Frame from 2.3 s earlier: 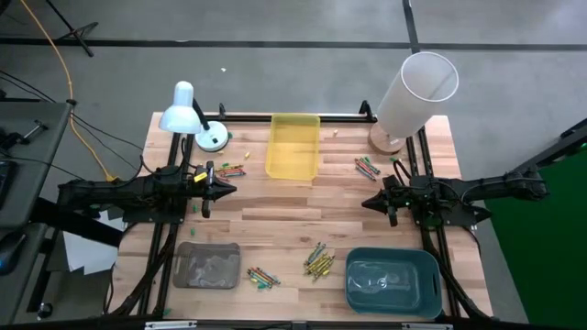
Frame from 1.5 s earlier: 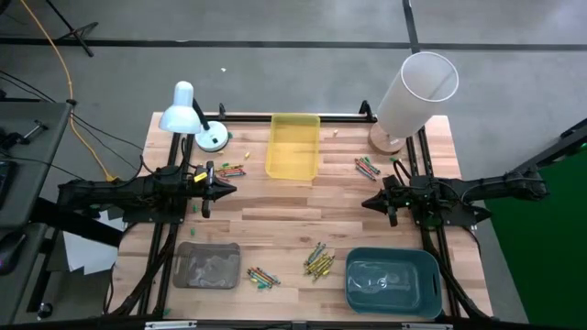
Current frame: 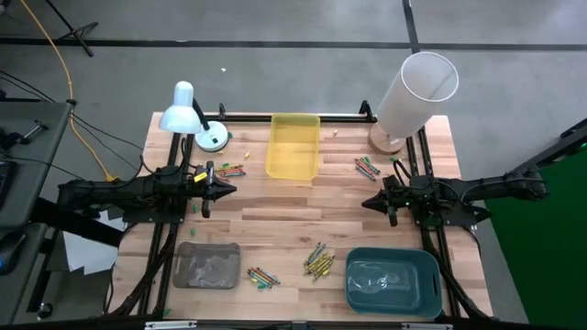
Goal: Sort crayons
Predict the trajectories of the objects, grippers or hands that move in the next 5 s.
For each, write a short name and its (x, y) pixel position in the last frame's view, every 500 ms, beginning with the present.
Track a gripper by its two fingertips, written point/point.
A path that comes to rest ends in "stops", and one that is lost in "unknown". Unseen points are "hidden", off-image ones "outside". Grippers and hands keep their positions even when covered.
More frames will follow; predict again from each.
teal crayon: (365, 173) (365, 173) (365, 173) (365, 173) (365, 173) hidden hidden hidden hidden hidden (323, 197)
robot's right gripper: (362, 204)/(362, 204) (362, 205)/(362, 204) (362, 204)/(362, 204) (362, 179)/(362, 179) (356, 172)/(356, 172) (360, 178)/(367, 173) (356, 175)/(363, 170) (357, 177)/(364, 171) (360, 183)/(367, 177) (361, 184)/(362, 184) (328, 193)/(328, 193)

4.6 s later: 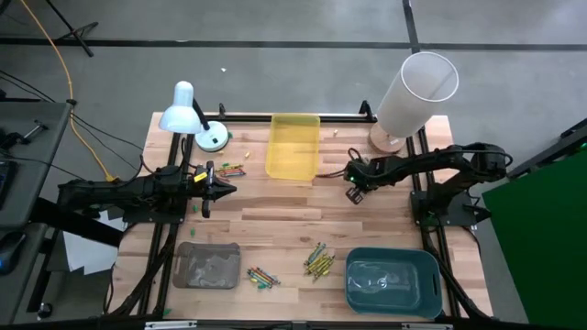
teal crayon: hidden (323, 197) (315, 193) (312, 188) (306, 182) (297, 184) (288, 191) (283, 191) (283, 189) (283, 189) (276, 182)
robot's left gripper: (237, 189)/(237, 189) (237, 189)/(237, 189) (237, 189)/(237, 189) (237, 186)/(237, 186) (245, 169)/(245, 175) (286, 184)/(286, 197) (290, 183)/(290, 196) (289, 185)/(288, 199) (286, 186)/(286, 196) (286, 187)/(286, 188) (278, 180)/(278, 180)
robot's right gripper: (358, 185)/(358, 184) (324, 199)/(324, 199) (313, 194)/(313, 194) (311, 193)/(311, 193) (305, 179)/(305, 179) (296, 184)/(296, 184) (291, 193)/(291, 193) (282, 191)/(282, 191) (283, 187)/(283, 187) (283, 188)/(283, 187) (285, 183)/(289, 172)

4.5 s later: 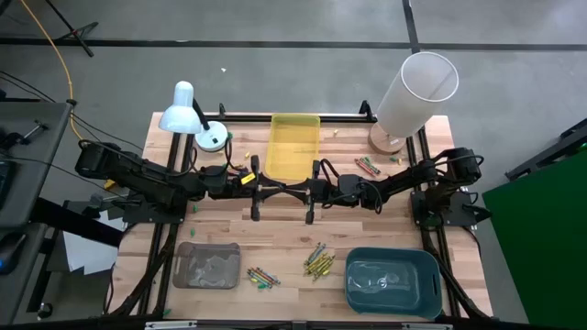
teal crayon: (283, 189) (276, 182) hidden hidden hidden hidden hidden (209, 269) stops
robot's left gripper: (286, 187)/(286, 188) (278, 180)/(278, 180) (248, 226)/(248, 226) (224, 270)/(224, 270) (215, 267)/(215, 268) (206, 266)/(205, 276) (240, 199)/(242, 209) (244, 167)/(248, 176) (244, 170)/(246, 178) stops
robot's right gripper: (283, 188)/(283, 187) (285, 183)/(289, 172) (295, 175)/(301, 163) stops

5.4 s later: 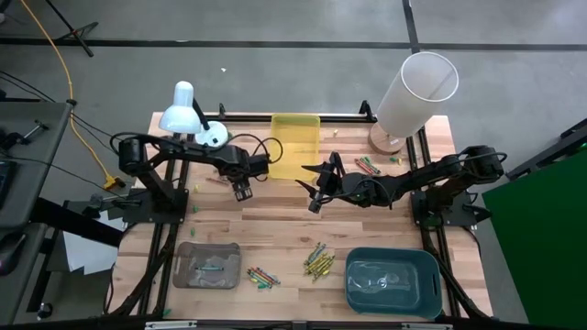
robot's left gripper: (237, 174)/(239, 182) (238, 181)/(238, 189) (240, 180)/(239, 189) (238, 183)/(237, 188) (246, 184)/(246, 184) (274, 181)/(274, 181) (270, 188)/(270, 188) (268, 216)/(268, 216) (221, 264)/(221, 264) (216, 253)/(216, 253) (216, 262)/(216, 262)
robot's right gripper: (296, 179)/(301, 167) (297, 180)/(302, 168) (297, 181)/(302, 169) (297, 181)/(302, 169) (297, 181)/(302, 169) (295, 194)/(297, 181) stops

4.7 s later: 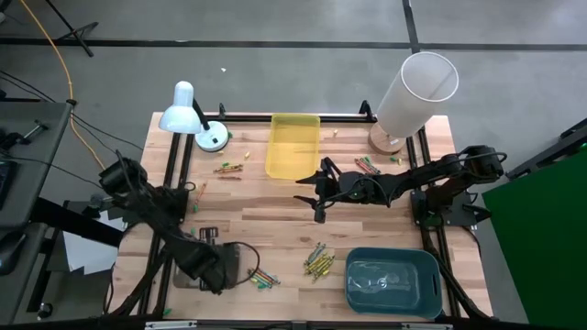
teal plastic bin: (393, 282) (393, 282) (393, 282) (393, 282) (393, 282) (393, 282) (393, 282) (391, 278) (389, 273) (383, 272) (378, 271)
robot's left gripper: (217, 258)/(217, 258) (215, 263)/(215, 264) (214, 251)/(213, 262) (254, 199)/(256, 210) (269, 189)/(270, 199) stops
robot's right gripper: (294, 196)/(296, 183) (294, 196)/(296, 183) (294, 196)/(296, 183) (293, 196)/(295, 183) (293, 198)/(295, 185) (293, 198)/(295, 185) (308, 219)/(308, 207) (331, 248)/(327, 236) (328, 247)/(323, 236) (322, 240)/(318, 229) (315, 217)/(312, 205)

